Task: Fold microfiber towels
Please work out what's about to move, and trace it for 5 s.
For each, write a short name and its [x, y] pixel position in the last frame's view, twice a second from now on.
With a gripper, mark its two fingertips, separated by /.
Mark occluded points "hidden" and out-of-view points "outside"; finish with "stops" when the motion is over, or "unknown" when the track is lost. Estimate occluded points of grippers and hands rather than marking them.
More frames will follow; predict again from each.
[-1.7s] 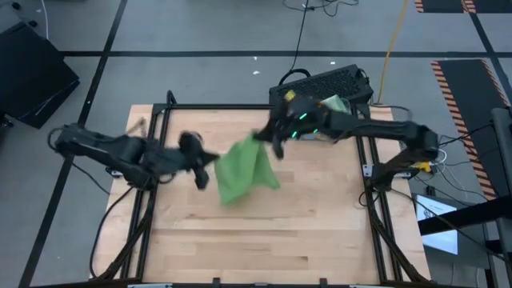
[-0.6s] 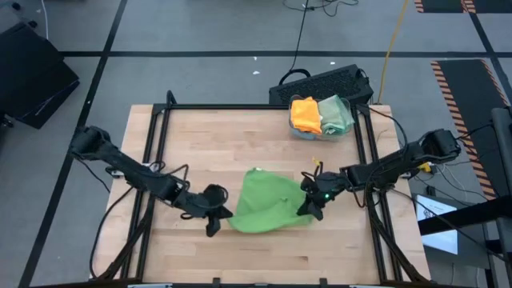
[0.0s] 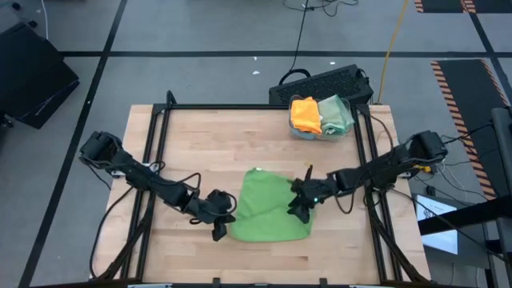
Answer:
robot's left gripper: [234, 220]/[234, 220] [235, 219]/[235, 219] [235, 218]/[235, 218] [229, 233]/[229, 233] [241, 195]/[241, 195] [247, 175]/[247, 175] [245, 166]/[248, 171] [231, 200]/[236, 205] [230, 213]/[237, 215] [238, 209]/[241, 210] [234, 205]/[235, 205]
robot's right gripper: [286, 211]/[288, 205] [287, 211]/[288, 204] [286, 209]/[286, 209] [300, 226]/[300, 226] [303, 213]/[303, 213] [308, 202]/[308, 202] [307, 198]/[311, 195] [311, 196]/[315, 194] [306, 195]/[310, 194] [302, 194]/[305, 193] [269, 179]/[272, 175]

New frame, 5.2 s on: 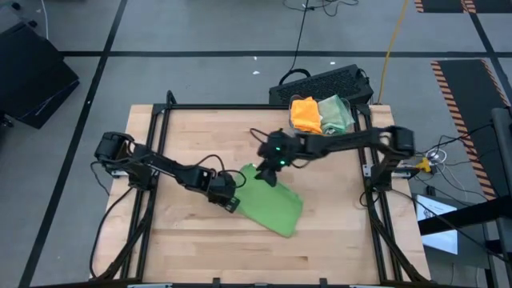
robot's left gripper: [228, 201]/[228, 201] [227, 196]/[228, 197] [230, 192]/[230, 193] [227, 187]/[231, 190] [219, 186]/[225, 188] [221, 202]/[227, 202] [216, 202]/[226, 204] [219, 201]/[228, 201] [223, 194]/[234, 189] [231, 186]/[233, 186] [234, 182]/[234, 182]
robot's right gripper: [256, 178]/[258, 171] [248, 167]/[250, 159] [250, 164]/[252, 158] [253, 164]/[254, 163] [256, 165]/[256, 164] [253, 159]/[256, 155] [248, 166]/[251, 159] [252, 164]/[253, 163] [255, 162]/[255, 162] [255, 164]/[255, 163] [259, 157]/[259, 157]

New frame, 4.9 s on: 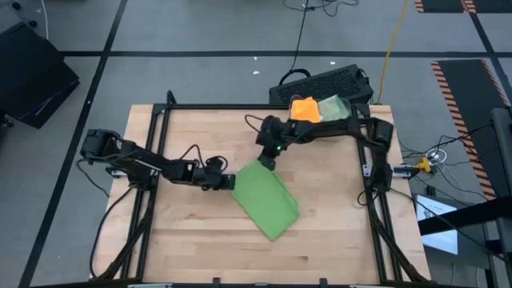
bright green microfiber towel: [265, 198] [265, 186] [262, 188] [264, 191] [264, 193] [265, 194] [265, 195] [265, 196] [264, 196] [264, 195] [263, 189]
robot's left gripper: [233, 184]/[233, 184] [235, 173]/[235, 173] [238, 169]/[238, 169] [243, 187]/[243, 187] [246, 205]/[248, 207] [254, 197]/[259, 205] [240, 174]/[248, 182] [243, 187]/[247, 193] [247, 191]/[247, 191] [245, 189]/[246, 189] [250, 182]/[250, 183]
robot's right gripper: [258, 160]/[258, 160] [266, 150]/[266, 150] [277, 163]/[277, 163] [282, 182]/[282, 182] [285, 192]/[284, 190] [286, 192]/[285, 188] [278, 179]/[279, 174] [280, 175]/[280, 170] [270, 174]/[270, 166] [269, 178]/[269, 174] [272, 160]/[272, 160]

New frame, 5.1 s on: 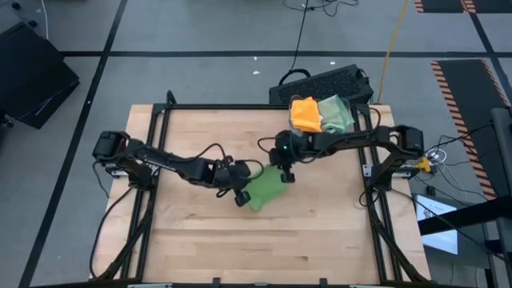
robot's left gripper: [249, 182]/[249, 182] [242, 180]/[243, 181] [241, 177]/[241, 177] [238, 183]/[239, 183] [238, 178]/[239, 179] [241, 174]/[241, 174] [237, 190]/[237, 191] [243, 183]/[243, 184] [245, 185]/[245, 187] [245, 191]/[246, 195] [243, 173]/[247, 181]
robot's right gripper: [273, 162]/[273, 162] [272, 164]/[272, 164] [272, 163]/[272, 163] [273, 170]/[273, 167] [271, 188]/[272, 184] [264, 187]/[264, 187] [264, 181]/[264, 181] [276, 176]/[276, 176] [267, 169]/[267, 169] [268, 180]/[268, 180] [267, 180]/[268, 180]

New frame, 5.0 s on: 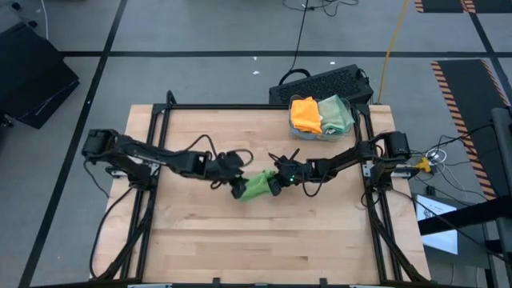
robot's left gripper: [243, 175]/[247, 182] [242, 186]/[247, 193] [243, 194]/[243, 195] [243, 193]/[243, 193] [243, 193]/[243, 193] [243, 192]/[243, 193] [243, 192]/[244, 193] [240, 194]/[240, 194] stops
robot's right gripper: [267, 180]/[268, 180] [268, 180]/[268, 180] [274, 169]/[275, 168] [267, 172]/[268, 171] [263, 173]/[265, 167] [266, 172]/[268, 169] [268, 163]/[268, 162] [271, 160]/[272, 160] [261, 170]/[267, 168] [261, 169]/[264, 162] [259, 173]/[260, 167]

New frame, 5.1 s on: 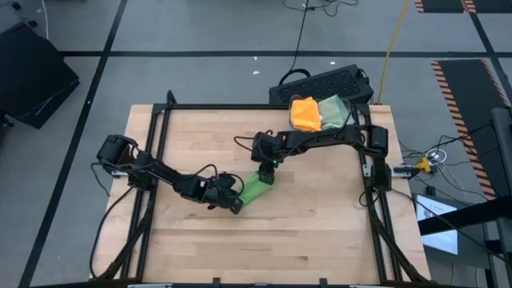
robot's left gripper: [238, 193]/[238, 194] [238, 193]/[238, 193] [237, 191]/[238, 191] [236, 193]/[237, 194] [235, 196]/[236, 197] [235, 196]/[236, 196] [235, 195]/[237, 197] [234, 201]/[238, 204] [232, 191]/[240, 194] [238, 193]/[248, 197] [250, 193]/[250, 194]
robot's right gripper: [259, 173]/[260, 168] [257, 170]/[257, 169] [259, 161]/[259, 161] [265, 159]/[266, 158] [255, 169]/[260, 167] [268, 165]/[270, 162] [261, 181]/[263, 179] [263, 184]/[263, 184] stops

